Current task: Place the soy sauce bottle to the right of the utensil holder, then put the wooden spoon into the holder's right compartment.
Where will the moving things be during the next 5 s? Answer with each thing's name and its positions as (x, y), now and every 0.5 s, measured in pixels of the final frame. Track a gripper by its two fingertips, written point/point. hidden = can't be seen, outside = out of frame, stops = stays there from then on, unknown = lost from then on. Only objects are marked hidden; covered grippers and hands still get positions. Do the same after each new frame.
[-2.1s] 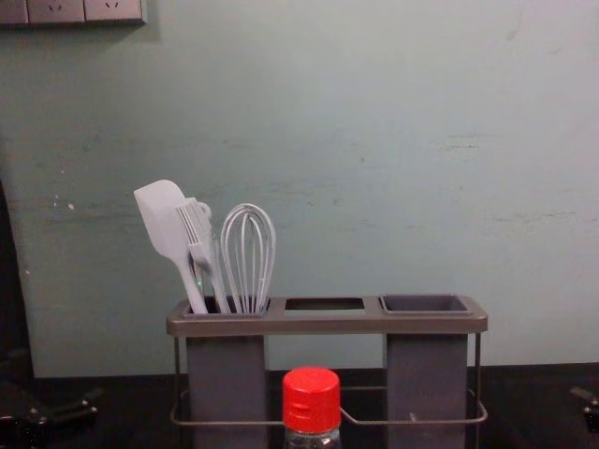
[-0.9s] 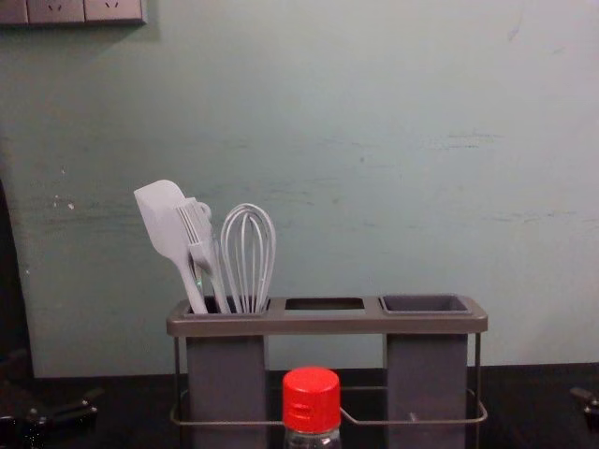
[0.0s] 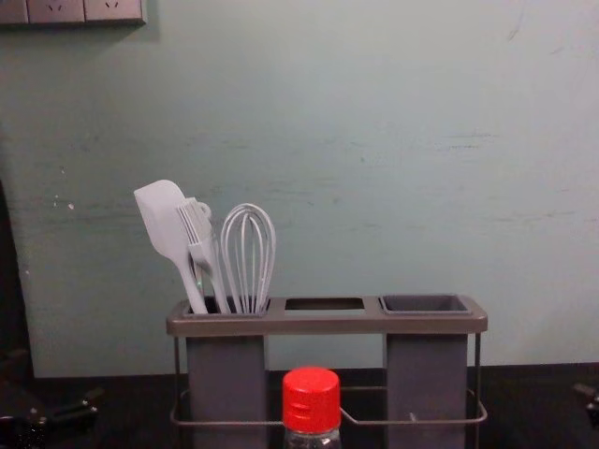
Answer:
right gripper: (541, 438)/(563, 395) (545, 432)/(567, 387) outside outside outside (470, 447)/(502, 384) (392, 447)/(437, 392) (331, 446)/(381, 389) (282, 444)/(334, 384) (261, 440)/(315, 381) (256, 434)/(308, 376)

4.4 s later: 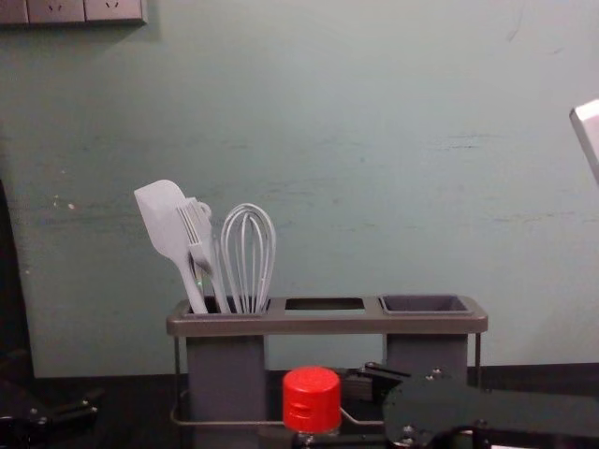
soy sauce bottle with red cap: (312, 412) (312, 412) (312, 412) (313, 411) (321, 404) (360, 383) (476, 378) (575, 406) (591, 409) (572, 380) (542, 369)
right gripper: (262, 442)/(316, 382) (257, 435)/(309, 377) (253, 429)/(302, 372) (251, 421)/(294, 370) (265, 401)/(292, 366) (304, 346)/(328, 311) (427, 307)/(445, 277) (564, 308)/(573, 284) (587, 307)/(597, 285) (540, 300)/(561, 282) (503, 293)/(527, 278)

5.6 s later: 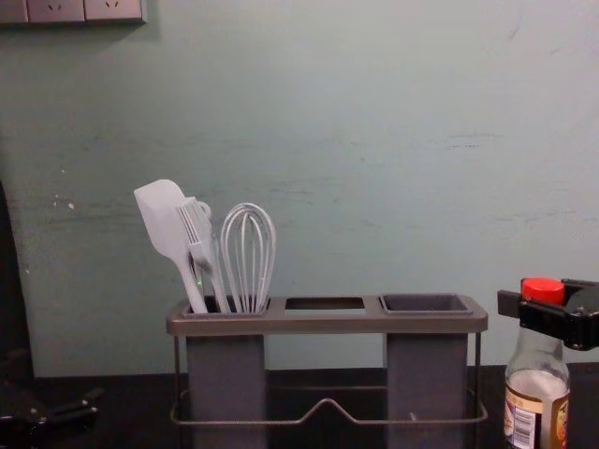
right gripper: (500, 303)/(522, 289) (499, 307)/(523, 292) (493, 311)/(529, 291) (489, 313)/(540, 285) (495, 300)/(546, 273) (520, 257)/(568, 223) (505, 327)/(548, 291) (487, 426)/(532, 398) outside outside outside

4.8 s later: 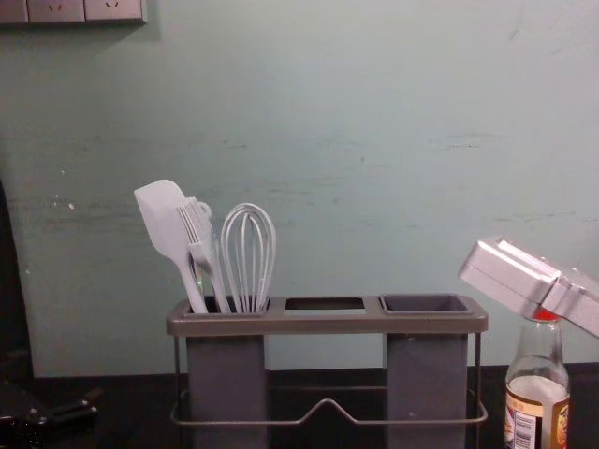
wooden spoon: hidden hidden hidden hidden hidden hidden hidden (451, 385) (458, 293) (456, 192) (418, 156)
right gripper: outside outside outside outside outside outside outside (380, 384)/(412, 352) (379, 255)/(411, 231) (373, 119)/(405, 104) (350, 89)/(381, 77)

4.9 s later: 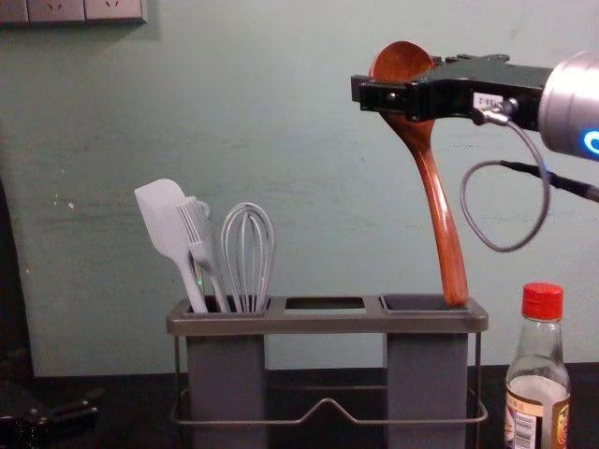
wooden spoon: (422, 157) (403, 152) (396, 178) (399, 217) (401, 256) (404, 277) (407, 287) (407, 294) (404, 295) stops
right gripper: (353, 89)/(384, 78) (341, 88)/(371, 77) (330, 118)/(361, 102) (333, 160)/(364, 142) (336, 203)/(367, 182) (339, 227)/(370, 205) (342, 240)/(374, 216) (343, 247)/(385, 220) (343, 238)/(405, 205) (353, 198)/(423, 166) (389, 152)/(458, 126)

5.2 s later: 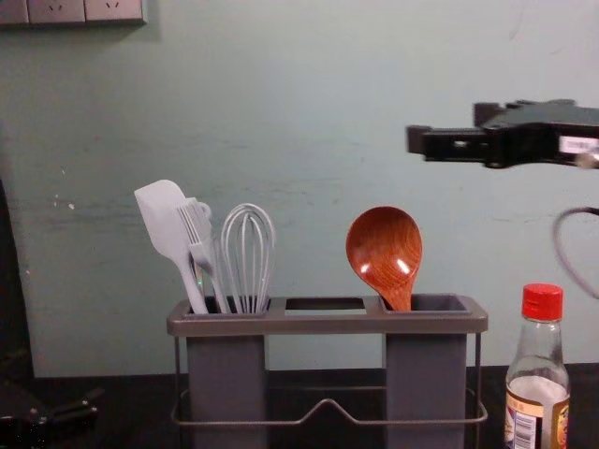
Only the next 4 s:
right gripper: (408, 138)/(475, 115) (493, 211)/(552, 184) (502, 293)/(561, 260) (511, 375)/(569, 336) (513, 410)/(572, 367) (510, 414)/(571, 370) (506, 417)/(570, 372) stops

